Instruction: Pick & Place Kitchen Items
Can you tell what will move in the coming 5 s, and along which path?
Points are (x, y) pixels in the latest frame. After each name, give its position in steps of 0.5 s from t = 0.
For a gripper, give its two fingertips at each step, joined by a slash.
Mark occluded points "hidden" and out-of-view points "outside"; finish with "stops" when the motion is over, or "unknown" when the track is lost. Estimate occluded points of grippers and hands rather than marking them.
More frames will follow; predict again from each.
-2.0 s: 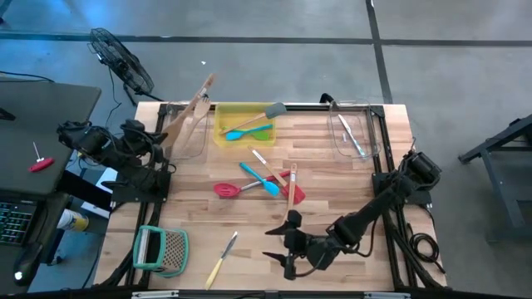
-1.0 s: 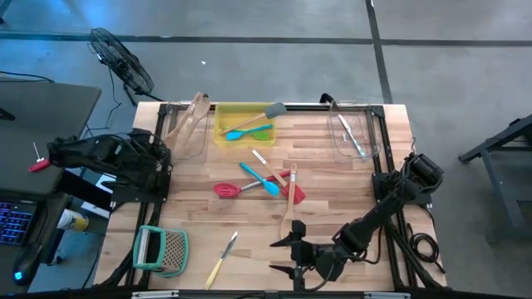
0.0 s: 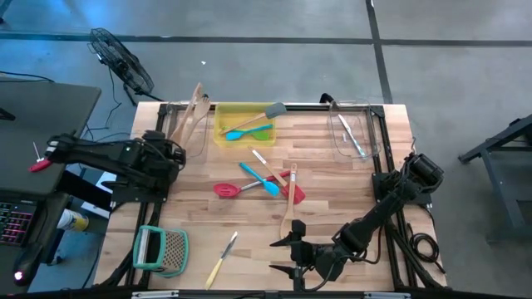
wooden spatula: (183, 117) (185, 118) (189, 119) (193, 119) (192, 130) (204, 130) (202, 131) (201, 133) (200, 139) stops
wooden slotted spoon: (192, 125) (192, 125) (192, 125) (194, 126) (192, 133) (195, 137) stops
robot's left gripper: (172, 141)/(172, 141) (173, 139)/(173, 139) (182, 143)/(182, 143) (184, 147)/(184, 147) (184, 152)/(186, 153) (186, 150)/(188, 150) (188, 150)/(191, 151) (187, 149)/(192, 151) (184, 147)/(193, 152) (193, 151)/(201, 158) (216, 142)/(223, 150)
robot's right gripper: (270, 265)/(270, 247) (270, 265)/(271, 246) (270, 265)/(271, 247) (270, 265)/(271, 246) (270, 265)/(271, 246) (270, 265)/(271, 246) (270, 265)/(271, 246) (270, 263)/(271, 245) (270, 263)/(271, 244) (271, 263)/(272, 245) (276, 241)/(279, 225)

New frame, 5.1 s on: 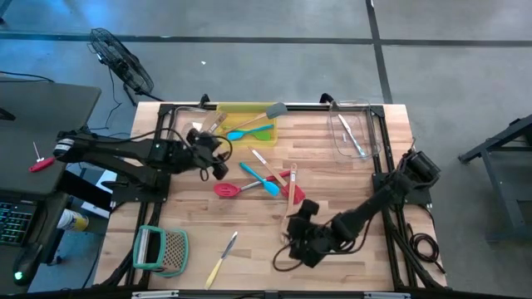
robot's left gripper: (222, 143)/(229, 151) (237, 175)/(239, 183) (226, 219)/(228, 225) (226, 233)/(229, 241) (208, 256)/(217, 265) (212, 265)/(221, 272) (211, 270)/(220, 277) stops
robot's right gripper: (282, 232)/(286, 217) (290, 219)/(292, 205) (287, 205)/(288, 191) (285, 220)/(283, 206) (290, 236)/(286, 221) (294, 244)/(289, 229) (296, 247)/(291, 232) (298, 249)/(292, 235) stops

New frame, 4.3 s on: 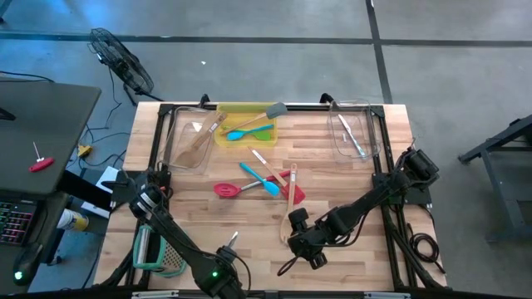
knife with cream handle: (221, 261) (223, 261) (224, 262) (226, 262) (235, 242) (244, 215) (251, 171) (244, 147) (232, 146) (247, 162) (265, 169)
robot's left gripper: (211, 271)/(219, 279) (213, 271)/(221, 278) (212, 268)/(218, 274) (215, 268)/(217, 269) (218, 257)/(221, 258) (238, 221)/(241, 224) (245, 161)/(247, 165) (239, 144)/(241, 147) (226, 135)/(228, 139) (248, 165)/(247, 170) (269, 169)/(268, 174)
robot's right gripper: (298, 251)/(292, 236) (298, 251)/(292, 237) (298, 251)/(291, 237) (298, 251)/(291, 237) (294, 256)/(288, 241) (289, 232)/(288, 215) (293, 197)/(297, 179) (281, 175)/(286, 157) (268, 176)/(271, 158) (257, 183)/(260, 163) (262, 178)/(268, 158)

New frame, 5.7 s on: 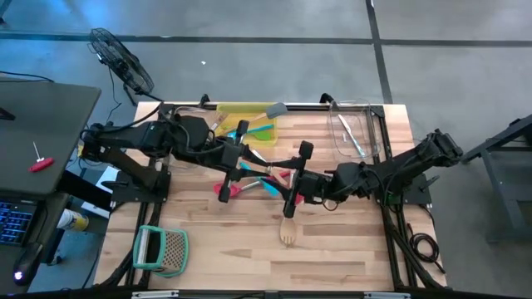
knife with cream handle: (268, 169) (268, 168) (270, 163) (281, 147) (305, 115) (328, 96) (342, 98) (346, 115) (346, 123) (346, 128) (348, 132)
robot's left gripper: (272, 169)/(271, 174) (273, 168)/(272, 173) (275, 147)/(273, 166) (260, 132)/(263, 150) (224, 123)/(231, 138) (211, 123)/(219, 137) stops
robot's right gripper: (261, 177)/(265, 164) (260, 174)/(262, 169) (270, 167)/(272, 162) (301, 153)/(305, 150) (318, 125)/(322, 122) (340, 116)/(344, 113) (357, 126)/(361, 124) (365, 144)/(369, 142) (360, 144)/(363, 142) (360, 150)/(363, 148) (357, 150)/(365, 146)

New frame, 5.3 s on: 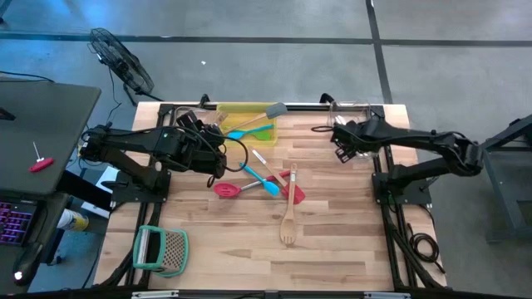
robot's right gripper: (353, 146)/(364, 139) (347, 128)/(358, 119) (309, 163)/(313, 152) (299, 167)/(308, 161) (292, 171)/(301, 166) (292, 174)/(302, 169) (290, 173)/(300, 169) (289, 172)/(299, 168) stops

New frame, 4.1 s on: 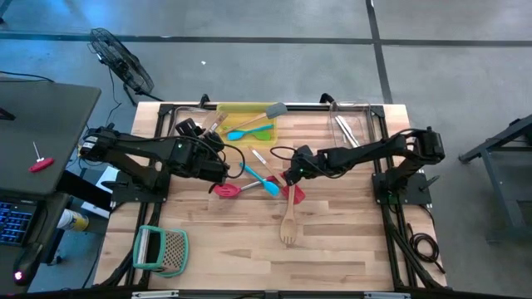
wooden fork: (290, 207) (290, 207) (290, 207) (308, 203) (313, 198) (314, 197) (314, 193) (311, 184) (308, 175) (308, 180) (305, 183)
robot's left gripper: (205, 129)/(213, 141) (206, 129)/(214, 141) (206, 129)/(214, 141) (206, 129)/(214, 141) (206, 129)/(214, 141) (206, 131)/(214, 142) (208, 135)/(214, 147) (248, 160)/(249, 175) (279, 174)/(278, 189) (299, 180)/(295, 197) (305, 179)/(302, 197)
robot's right gripper: (289, 173)/(299, 168) (288, 174)/(298, 170) (287, 175)/(297, 171) (291, 173)/(294, 171) (292, 172)/(292, 172) (291, 172)/(292, 172) (288, 169)/(289, 168) (291, 162)/(292, 161) (296, 174)/(296, 173) (298, 183)/(298, 181) (295, 183)/(295, 182)

